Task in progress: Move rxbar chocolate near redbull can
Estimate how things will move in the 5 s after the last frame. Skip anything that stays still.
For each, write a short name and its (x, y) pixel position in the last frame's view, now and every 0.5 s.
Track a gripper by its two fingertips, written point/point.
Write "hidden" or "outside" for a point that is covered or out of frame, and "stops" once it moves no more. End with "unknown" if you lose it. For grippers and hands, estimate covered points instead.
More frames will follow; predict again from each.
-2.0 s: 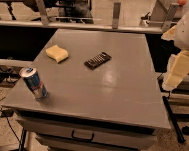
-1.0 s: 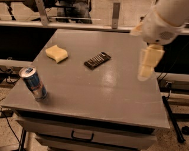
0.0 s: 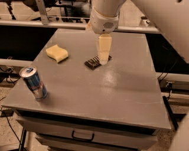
robot gripper: (103, 63)/(87, 31) (102, 64)/(87, 34) (101, 64)/(87, 37) (106, 66)/(89, 39) (108, 67)/(90, 40) (106, 65)/(86, 42) (108, 63)/(86, 42) (113, 63)/(92, 41) (114, 64)/(92, 41) (112, 64)/(91, 43) (111, 64)/(93, 47)

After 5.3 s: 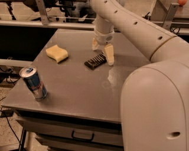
black rxbar chocolate bar: (98, 61) (97, 60) (94, 59) (91, 56) (88, 54) (85, 54) (78, 61) (72, 70) (68, 77) (65, 80) (62, 81)
robot gripper: (111, 64)/(94, 49) (108, 61)/(99, 52) (105, 58)/(99, 52) (102, 56)/(96, 49) (100, 53)/(94, 46) (96, 54)/(90, 46) (90, 60)/(84, 53) (83, 69)/(77, 62) (80, 75)/(74, 68) (77, 77)/(70, 70) (73, 78)/(66, 71)

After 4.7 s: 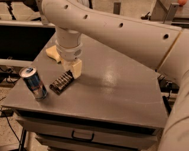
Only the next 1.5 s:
black rxbar chocolate bar: (64, 81) (61, 81) stops
robot gripper: (76, 78)/(69, 71) (72, 78)/(65, 71) (78, 80)/(58, 63) (85, 81)/(52, 55)

